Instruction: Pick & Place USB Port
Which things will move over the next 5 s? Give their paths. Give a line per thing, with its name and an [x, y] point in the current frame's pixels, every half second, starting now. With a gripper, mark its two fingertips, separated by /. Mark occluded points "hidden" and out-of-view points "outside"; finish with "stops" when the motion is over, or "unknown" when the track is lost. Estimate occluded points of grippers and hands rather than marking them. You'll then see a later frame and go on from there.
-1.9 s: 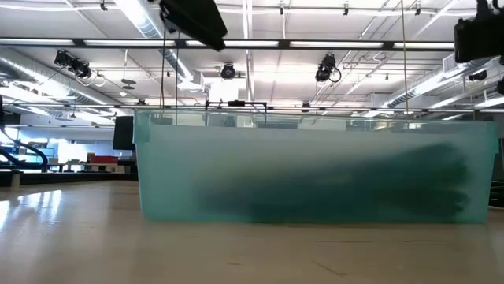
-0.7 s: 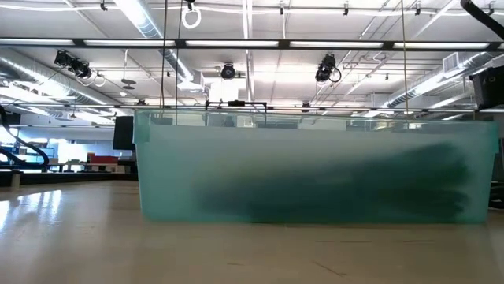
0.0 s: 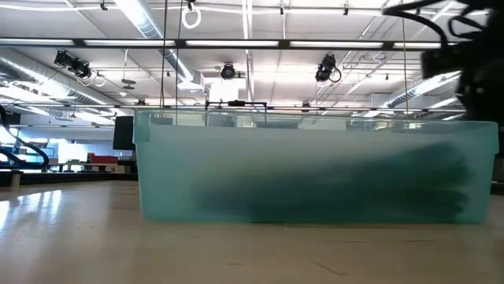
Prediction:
dark coiled USB cable: hidden [349, 104] [303, 123] hidden hidden hidden hidden hidden hidden hidden hidden
robot's left gripper: outside [206, 9]/outside [215, 23]/[222, 12] [214, 24]/[219, 12] [214, 24]/[220, 12] [214, 24]/[219, 12] [214, 24]/[220, 12] [217, 22]/[224, 8] stops
robot's right gripper: [469, 152]/[468, 151] [348, 107]/[348, 108] [290, 128]/[291, 128] [276, 133]/[279, 135] [285, 100]/[290, 114] [431, 39]/[405, 75] outside outside outside outside outside

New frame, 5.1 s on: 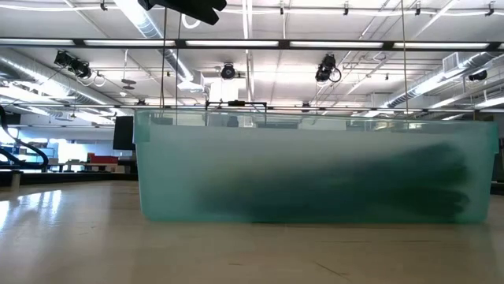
red coiled USB cable: hidden hidden hidden hidden hidden hidden hidden hidden [407, 54] [345, 59] hidden
robot's left gripper: [216, 22]/[223, 8] [216, 22]/[223, 8] [216, 22]/[223, 8] [216, 22]/[223, 8] [216, 22]/[222, 8] [216, 22]/[222, 8] [216, 22]/[222, 8] [216, 22]/[222, 8] [220, 28]/[228, 16] stops
robot's right gripper: outside outside outside outside outside outside outside outside [383, 41]/[382, 42] [321, 79]/[320, 80] [316, 115]/[315, 115]

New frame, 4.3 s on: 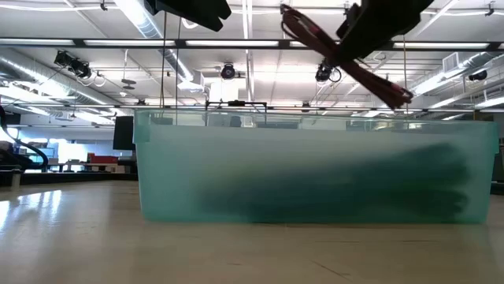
robot's left gripper: [221, 29]/[228, 17] [221, 30]/[228, 18] [221, 30]/[228, 18] [222, 27]/[229, 21] [159, 4]/[166, 3] [117, 45]/[123, 39] [106, 103]/[110, 96] [99, 132]/[100, 129] [44, 184]/[35, 182] [42, 152]/[37, 132] [124, 80]/[123, 55]
robot's right gripper: [337, 60]/[336, 61] [313, 107]/[313, 107] [313, 109]/[308, 113] [282, 41]/[278, 56] [348, 4]/[346, 19] [398, 9]/[388, 33] [405, 51]/[396, 71] [417, 91]/[402, 106] [420, 91]/[403, 105] [408, 51]/[393, 76] [396, 46]/[389, 70]

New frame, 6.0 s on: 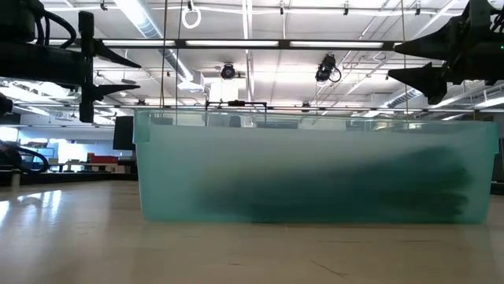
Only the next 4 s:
robot's left gripper: [140, 86]/[141, 67] [140, 88]/[141, 70] [139, 90]/[140, 73] [142, 90]/[142, 73] [141, 80]/[137, 73] [137, 77]/[128, 64] stops
robot's right gripper: [394, 49]/[388, 72] [394, 58]/[387, 77] [398, 65]/[387, 81] stops

